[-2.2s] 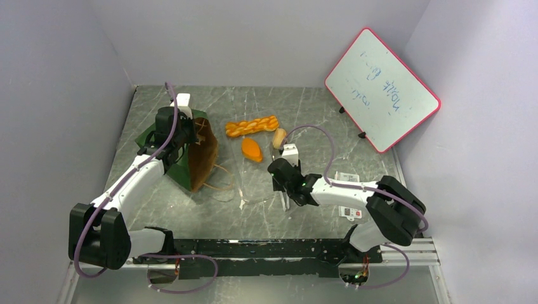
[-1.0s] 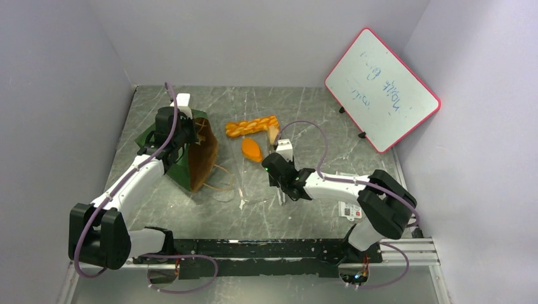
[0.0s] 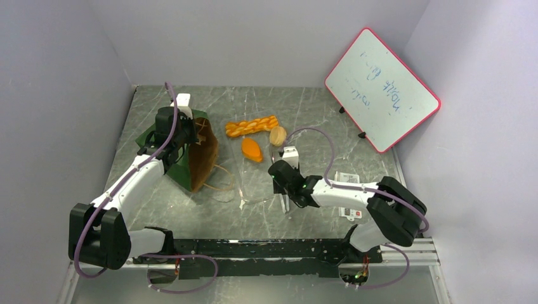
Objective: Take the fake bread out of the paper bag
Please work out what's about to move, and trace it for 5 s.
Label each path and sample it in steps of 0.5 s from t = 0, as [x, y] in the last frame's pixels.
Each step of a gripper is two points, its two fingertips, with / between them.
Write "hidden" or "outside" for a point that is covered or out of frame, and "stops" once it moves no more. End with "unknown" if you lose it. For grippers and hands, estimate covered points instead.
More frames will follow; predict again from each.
metal tongs: [281, 179] [280, 186] [281, 190] [280, 190] [256, 187] [237, 191] [227, 195] [219, 196] [215, 198] stops
robot's left gripper: [198, 128]/[198, 128] [198, 128]/[198, 128] [196, 129]/[196, 129] [195, 130]/[195, 130] [197, 133]/[197, 133] [198, 134]/[198, 134] [199, 134]/[199, 134] [200, 134]/[200, 134] [201, 134]/[201, 134] [202, 134]/[202, 134] [203, 139]/[203, 139]
robot's right gripper: [276, 183]/[287, 181] [276, 189]/[284, 188] [277, 192]/[284, 190] [277, 192]/[284, 190] [258, 196]/[265, 193] [236, 201]/[243, 197] [223, 197]/[229, 194] [217, 200]/[224, 196] stops

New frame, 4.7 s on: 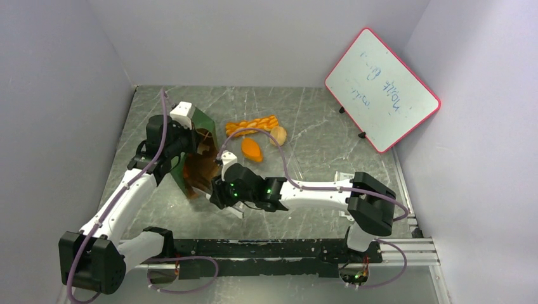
green paper bag: [186, 153] [186, 154] [186, 154] [186, 152] [186, 151] [182, 152] [176, 152] [174, 149] [167, 149] stops
metal tongs: [211, 197] [211, 197] [205, 197] [201, 197] [199, 199] [204, 196] [216, 195] [226, 196] [229, 193] [240, 184] [255, 174]
long orange loaf: hidden hidden hidden hidden hidden [184, 161] [188, 163] [190, 160] [191, 157] [204, 148] [223, 137]
robot's left gripper: [202, 137]/[202, 137] [203, 139]/[203, 139] [205, 142]/[205, 142] [206, 143]/[206, 143] [205, 143]/[205, 143] [199, 141]/[199, 141] [195, 133]/[195, 133] [186, 126]/[186, 126] [177, 126]/[177, 126] stops
robot's right gripper: [211, 199]/[219, 194] [212, 201]/[220, 196] [204, 202]/[212, 196] [199, 200]/[209, 195] [199, 201]/[204, 198] [205, 195]/[209, 192] [218, 199]/[222, 196] [227, 198]/[231, 195] [231, 195]/[236, 192] [245, 186]/[250, 183] [265, 168]/[271, 166]

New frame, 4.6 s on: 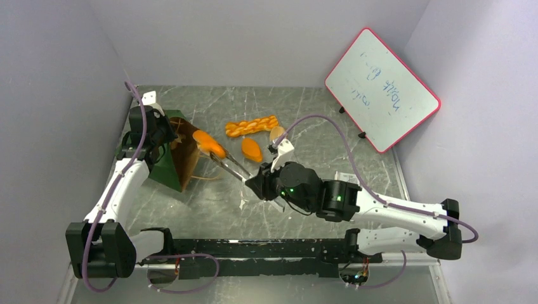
metal tongs: [245, 179] [259, 172] [273, 165] [282, 166] [285, 168] [287, 175] [288, 185] [290, 194] [290, 201] [287, 207] [285, 213]
long orange loaf: [209, 144] [228, 134] [247, 124] [261, 127] [267, 130] [270, 133] [272, 137] [273, 141] stops
robot's right gripper: [249, 180]/[254, 177] [267, 165]/[272, 164] [280, 161]/[285, 160] [284, 165]/[289, 165] [285, 166]/[290, 166] [288, 175]/[294, 176] [288, 185]/[294, 186] [287, 192]/[295, 194] [286, 197]/[295, 198] [285, 199]/[294, 201] [286, 208]/[295, 209]

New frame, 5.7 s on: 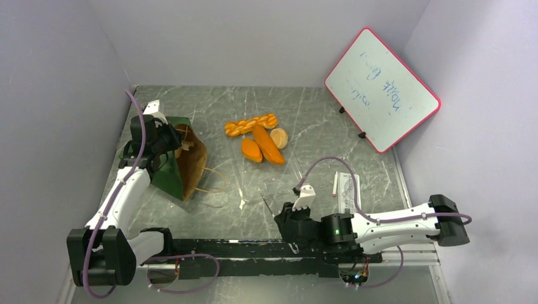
metal tongs: [282, 223] [256, 208] [234, 197] [220, 192] [211, 192] [207, 194] [205, 196] stops
robot's left gripper: [183, 135]/[183, 135] [185, 138]/[185, 138] [187, 138]/[187, 138] [188, 138]/[188, 138] [190, 141]/[190, 141] stops
robot's right gripper: [276, 217]/[283, 216] [260, 213]/[267, 210] [236, 197]/[242, 194] [216, 194]/[221, 190] [215, 184]/[221, 183] [212, 188]/[220, 184] [205, 193]/[224, 181] [200, 207]/[217, 191] [201, 213]/[215, 197] [198, 210]/[210, 196] [200, 206]/[208, 197]

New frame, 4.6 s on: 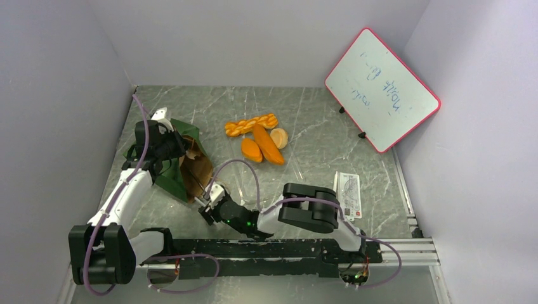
metal tongs: [203, 198] [203, 198] [205, 193] [206, 181] [200, 179] [199, 176] [198, 174] [197, 171] [194, 166] [193, 166] [208, 170]
robot's right gripper: [199, 208]/[211, 195] [199, 207]/[207, 198] [204, 200]/[211, 194] [205, 187]/[213, 183] [203, 186]/[210, 185] [199, 181]/[207, 182] [199, 179]/[206, 180] [202, 179]/[210, 180] [195, 171]/[203, 173] [198, 172]/[202, 172] [212, 174]/[216, 174]

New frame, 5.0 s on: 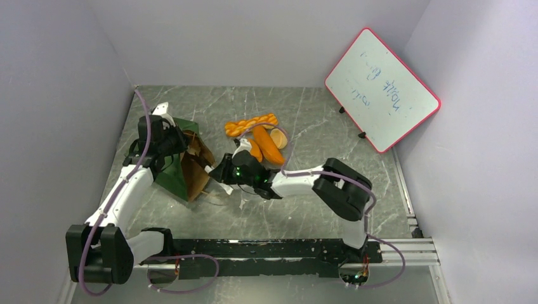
metal tongs: [208, 169] [225, 186] [244, 184] [265, 190] [270, 198] [274, 199] [277, 201] [279, 200] [282, 197] [278, 194] [255, 194]
pale croissant: hidden [200, 160] [220, 152] [247, 160] [253, 170] stops
robot's right gripper: [211, 174]/[215, 174] [230, 191]/[233, 190] [250, 188]/[254, 187] [269, 197]/[273, 196] [273, 205]/[277, 204] [272, 206]/[280, 206] [277, 207]/[286, 208] [280, 203]/[289, 204] [283, 202]/[292, 203] [281, 199]/[289, 199] [260, 201]/[268, 199]

